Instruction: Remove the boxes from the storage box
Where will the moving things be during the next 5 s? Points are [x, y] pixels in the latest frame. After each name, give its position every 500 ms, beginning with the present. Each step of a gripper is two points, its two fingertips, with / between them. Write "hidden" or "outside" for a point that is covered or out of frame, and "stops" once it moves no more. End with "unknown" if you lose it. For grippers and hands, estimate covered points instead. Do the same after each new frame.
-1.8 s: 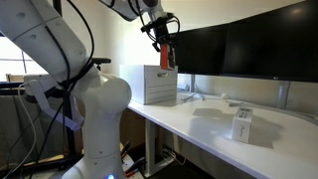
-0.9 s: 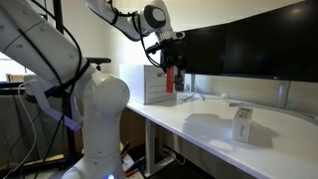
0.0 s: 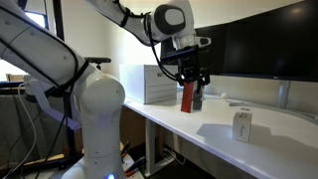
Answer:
red and dark blue box: [192, 96] [198, 102] [208, 108] [213, 112] [217, 116] [220, 118] stops
gripper: [199, 96]/[191, 96] [205, 101]/[196, 101] [216, 108]/[206, 108] [221, 112]/[211, 111] [227, 113]/[211, 112] [232, 107]/[210, 108] [223, 77]/[203, 83] [193, 53]/[179, 62] [178, 49]/[166, 55] [165, 54]/[153, 57] [160, 61]/[150, 64]

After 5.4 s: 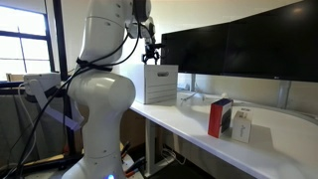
gripper: [156, 65]/[147, 67] [154, 64]/[145, 66] [153, 68]/[144, 70] [156, 69]/[147, 73] [158, 70]/[150, 75] [160, 71]/[152, 75] [158, 72]/[153, 75] [158, 71]/[153, 74] [155, 67]/[150, 70] [153, 61]/[148, 64] [156, 55]/[150, 57]

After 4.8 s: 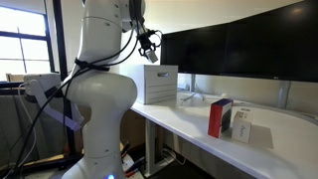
plain white box: [152, 56] [152, 53] [154, 53] [161, 48] [163, 47] [165, 49] [170, 56] [176, 60] [180, 65] [185, 70] [193, 72]
gripper: [155, 57]/[149, 59] [155, 54]/[149, 57] [157, 54]/[151, 56] [166, 49]/[159, 52] [169, 46]/[162, 49] [171, 50]/[165, 54] [174, 58]/[169, 61] [181, 61]/[175, 64] [185, 68]/[178, 70] [190, 73]/[182, 74] [204, 78]/[193, 79]

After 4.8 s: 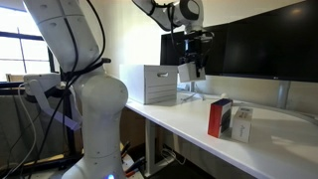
plain white box: [191, 72] [196, 72] [195, 82] [193, 94] [192, 102] [191, 109] [194, 115] stops
gripper: [198, 77]/[189, 77] [204, 77]/[194, 77] [201, 88]/[191, 87] [199, 101]/[189, 99] [195, 107]/[186, 105] [196, 115]/[187, 113] [200, 117]/[191, 114] [205, 119]/[190, 114] [208, 115]/[192, 111] [212, 99]/[196, 97] [213, 85]/[197, 85]

